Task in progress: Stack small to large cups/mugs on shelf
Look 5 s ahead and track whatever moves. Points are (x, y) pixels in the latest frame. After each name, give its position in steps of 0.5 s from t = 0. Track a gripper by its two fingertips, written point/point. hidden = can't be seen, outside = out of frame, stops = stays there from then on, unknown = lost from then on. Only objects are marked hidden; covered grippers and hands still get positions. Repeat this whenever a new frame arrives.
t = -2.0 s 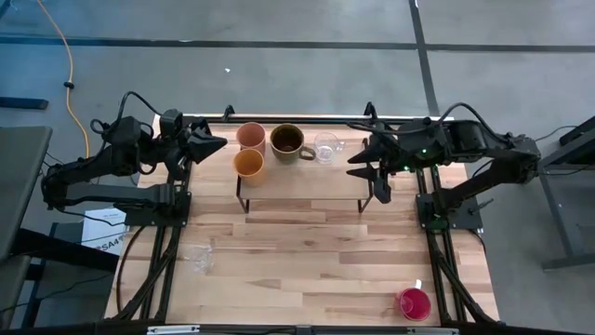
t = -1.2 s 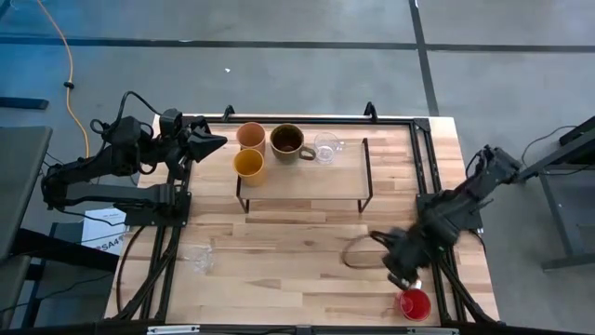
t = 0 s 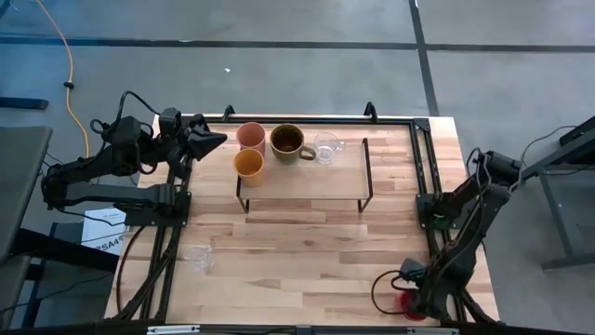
red mug with white handle: (413, 302) (409, 310) (343, 228) (340, 189) (337, 180) (335, 178) stops
robot's right gripper: (420, 300)/(425, 290) (415, 302)/(416, 302) (355, 221)/(355, 221) (350, 176)/(350, 176) (345, 177)/(345, 177) (345, 178)/(346, 177) (343, 175)/(348, 174) (337, 170)/(346, 167) (336, 155)/(343, 151) (359, 152)/(360, 152) (342, 153)/(342, 153)

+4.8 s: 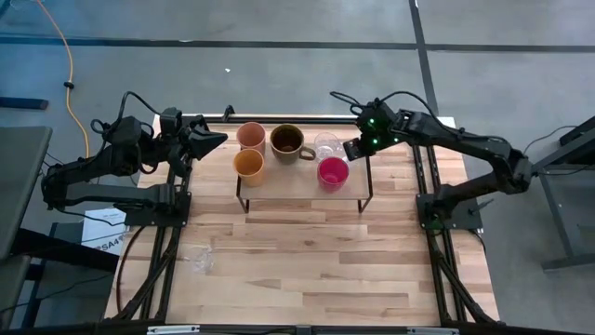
red mug with white handle: (333, 174) (333, 174) (331, 176) (329, 176) (327, 177) (325, 177) (325, 177) (325, 177) (315, 177) (303, 177) (296, 177)
robot's right gripper: (346, 153)/(346, 153) (342, 154)/(342, 154) (346, 161)/(346, 161) (351, 169)/(351, 169) (349, 180)/(349, 180) (337, 160)/(338, 159) (329, 166)/(336, 158) (333, 175)/(340, 168) (327, 171)/(328, 171) (304, 166)/(304, 166) (304, 169)/(304, 169)

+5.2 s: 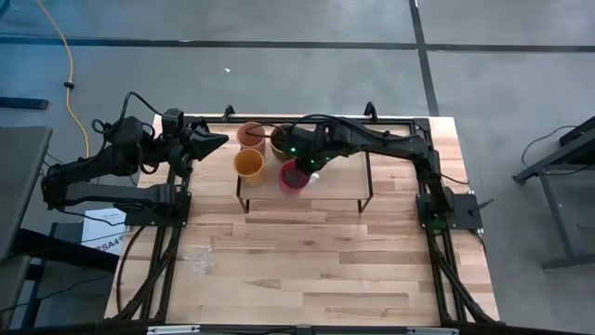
robot's left gripper: (228, 138)/(228, 138) (228, 138)/(228, 138) (228, 138)/(228, 138) (228, 138)/(228, 138) (228, 140)/(228, 140) (231, 143)/(230, 143) (239, 158)/(235, 165) (207, 232)/(207, 243) (196, 242)/(197, 246) (194, 240)/(196, 252) (192, 243)/(194, 254)
robot's right gripper: (302, 168)/(302, 168) (300, 168)/(301, 167) (293, 168)/(298, 164) (300, 164)/(307, 156) (346, 162)/(352, 152) (348, 154)/(350, 146) (354, 146)/(357, 139) stops

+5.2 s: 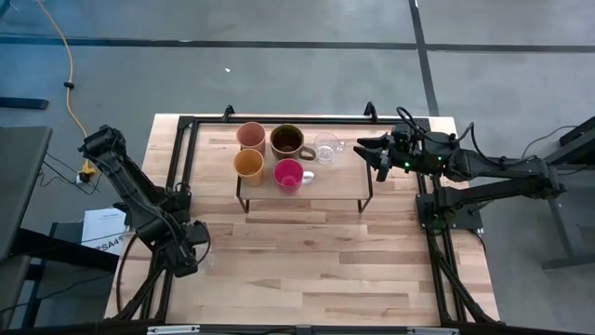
small clear glass mug: (200, 259) (194, 266) (241, 243) (301, 213) (315, 194) (309, 197) (313, 209) (313, 207) (314, 209) (337, 199) (341, 188)
robot's left gripper: (192, 244)/(193, 252) (192, 254)/(192, 254) (235, 206)/(235, 206) (311, 192)/(311, 192) (293, 171)/(293, 171) (295, 181)/(295, 181) (302, 193)/(302, 193) (305, 192)/(305, 192) (304, 193)/(304, 193) (299, 186)/(298, 197) (277, 159)/(277, 175)
robot's right gripper: (353, 147)/(356, 141) (353, 147)/(356, 141) (353, 147)/(356, 141) (354, 147)/(357, 140) (349, 156)/(350, 149) (326, 183)/(327, 172) (327, 206)/(325, 194) (323, 210)/(321, 198) (321, 201)/(321, 201) (341, 193)/(341, 193) (352, 180)/(352, 180)

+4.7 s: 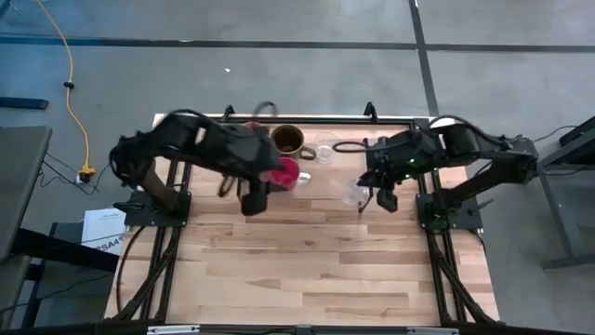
small clear glass mug: (351, 191) (334, 186) (329, 183) (327, 181) stops
robot's left gripper: (287, 175)/(287, 192) (276, 154)/(275, 168) (270, 163)/(269, 172) (228, 148)/(226, 154) (228, 146)/(226, 152) (228, 146)/(226, 152) (228, 146)/(226, 152) (226, 143)/(223, 148) (210, 143)/(210, 143) (216, 166)/(216, 166) (216, 176)/(216, 176)
robot's right gripper: (358, 183)/(358, 183) (345, 177)/(345, 177) (343, 177)/(343, 177) (339, 177)/(339, 177) (337, 177)/(337, 177) (338, 179)/(338, 178) (337, 182)/(339, 175) (361, 173)/(362, 165) (407, 124)/(407, 124) (356, 137)/(356, 137) (357, 140)/(357, 140)

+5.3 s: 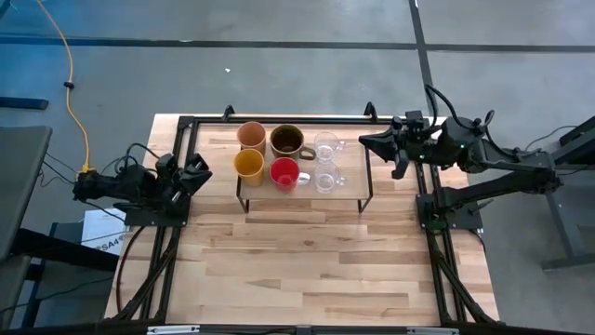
robot's left gripper: (212, 175)/(212, 175) (222, 175)/(222, 175) (228, 175)/(228, 175) (234, 183)/(234, 183) (236, 190)/(236, 190) stops
robot's right gripper: (359, 139)/(359, 139) (363, 140)/(363, 140) (366, 136)/(366, 136) (367, 132)/(367, 132) (366, 134)/(366, 134) (376, 156)/(376, 156) (384, 193)/(384, 193) (389, 206)/(389, 206) (377, 209)/(377, 209) stops

